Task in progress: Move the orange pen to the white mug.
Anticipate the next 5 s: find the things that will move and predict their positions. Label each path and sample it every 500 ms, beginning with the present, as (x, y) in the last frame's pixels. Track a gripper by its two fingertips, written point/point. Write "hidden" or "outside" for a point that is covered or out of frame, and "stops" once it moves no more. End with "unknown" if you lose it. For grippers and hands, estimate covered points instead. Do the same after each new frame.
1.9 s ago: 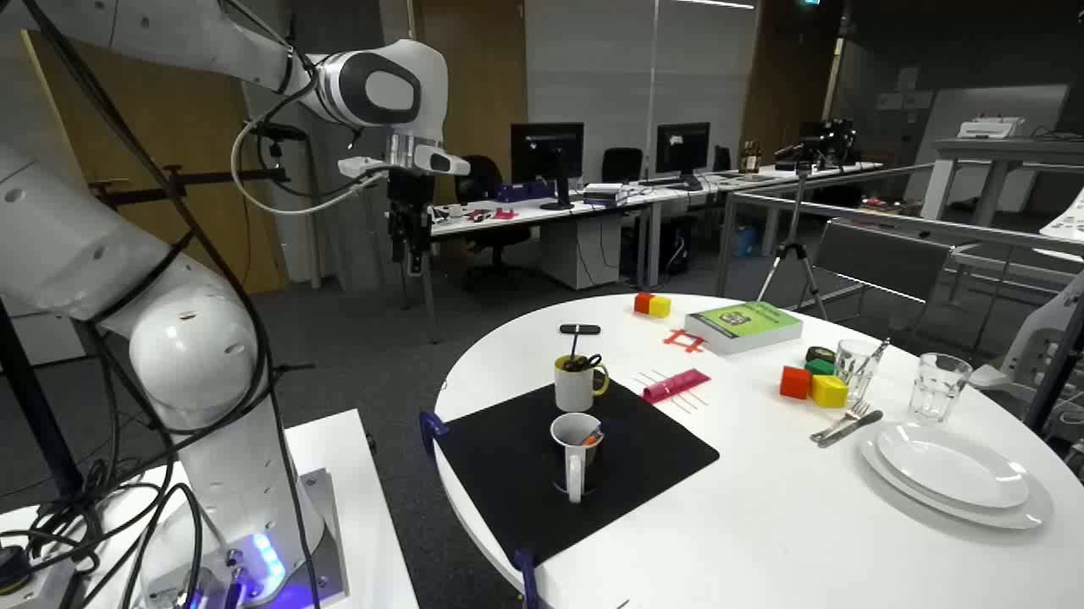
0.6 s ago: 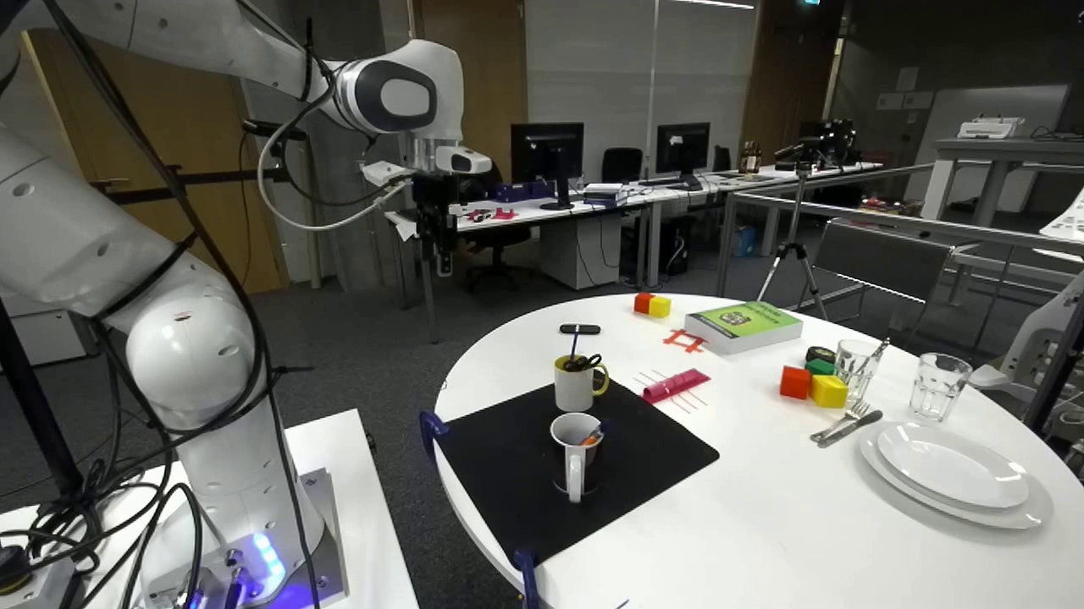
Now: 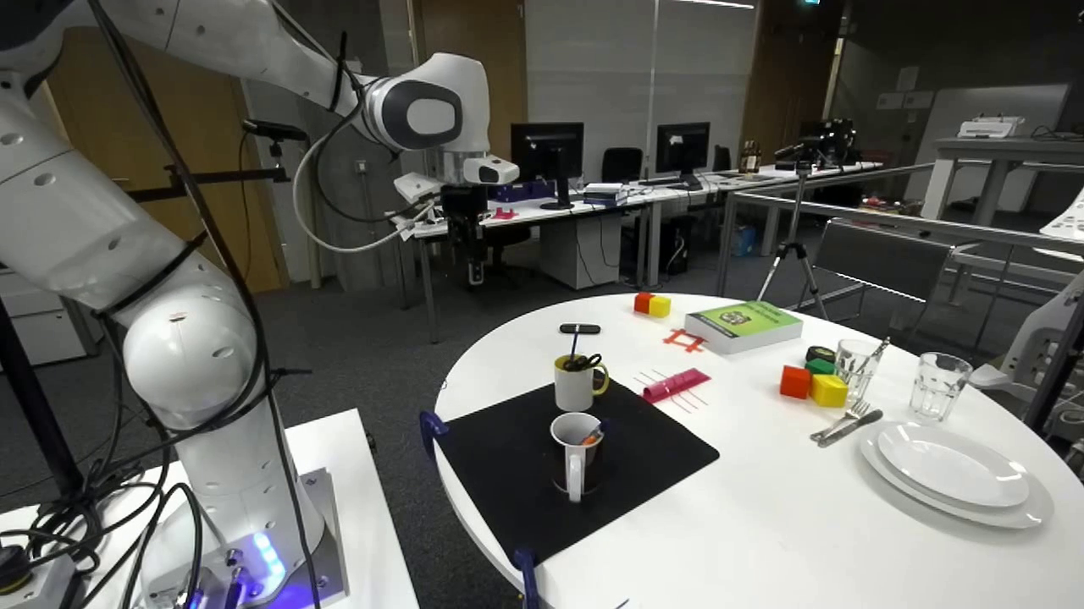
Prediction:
gripper: (479, 283)/(463, 267) (502, 290)/(486, 272) (529, 294)/(513, 274) (552, 289)/(535, 270) (566, 294)/(549, 275) (569, 298)/(553, 278) (563, 304)/(548, 282) (567, 333)/(554, 309) (583, 366)/(572, 338) (593, 381)/(579, 352) (603, 395)/(582, 365)

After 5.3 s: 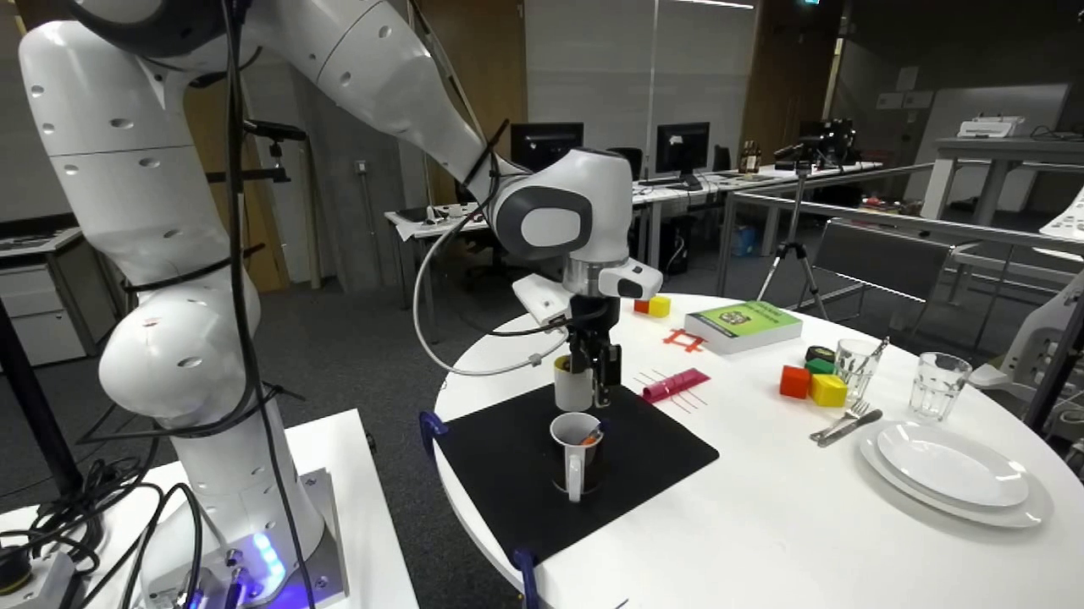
orange pen: (578, 455) (578, 455) (578, 455) (578, 455) (578, 455) (578, 455) (578, 455) (578, 455) (581, 454) (587, 452) (595, 441)
gripper: (604, 404)/(580, 374) (603, 419)/(576, 388) (600, 418)/(574, 387) (598, 424)/(572, 390) (604, 436)/(576, 401) (601, 438)/(573, 404) (601, 446)/(574, 410) (605, 454)/(585, 427) (603, 445)/(598, 438) (608, 437)/(604, 432) (614, 426)/(610, 421)

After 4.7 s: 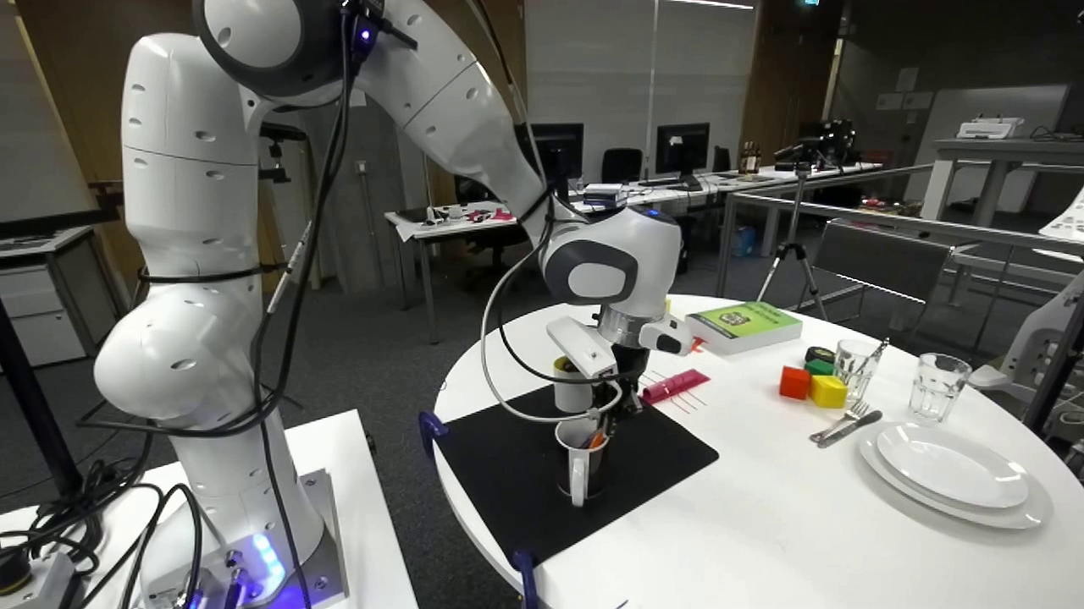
orange pen: (589, 452) (597, 435) (605, 418) (611, 385) (610, 358) (599, 339) (583, 323) (578, 325) (572, 343) (569, 356) (568, 367)
gripper: (609, 435)/(605, 431) (616, 419)/(613, 415) (625, 395)/(621, 391) (629, 360)/(625, 356) (625, 332)/(621, 329) (609, 317)/(605, 314) (593, 298)/(589, 296) (586, 299)/(582, 297) (578, 320)/(575, 318) (576, 335)/(572, 333) (572, 349)/(568, 346)

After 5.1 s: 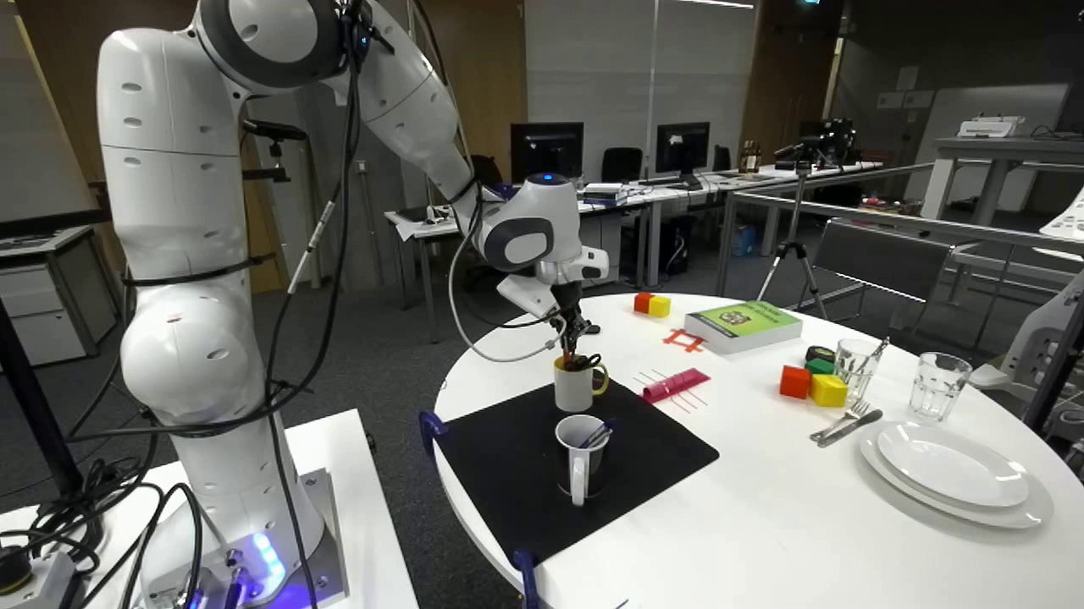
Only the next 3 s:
gripper: (571, 350)/(568, 348) (576, 359)/(561, 348) (602, 337)/(577, 312) (625, 356)/(608, 330) (592, 386)/(575, 371) (569, 383)/(546, 369) (569, 382)/(546, 367)

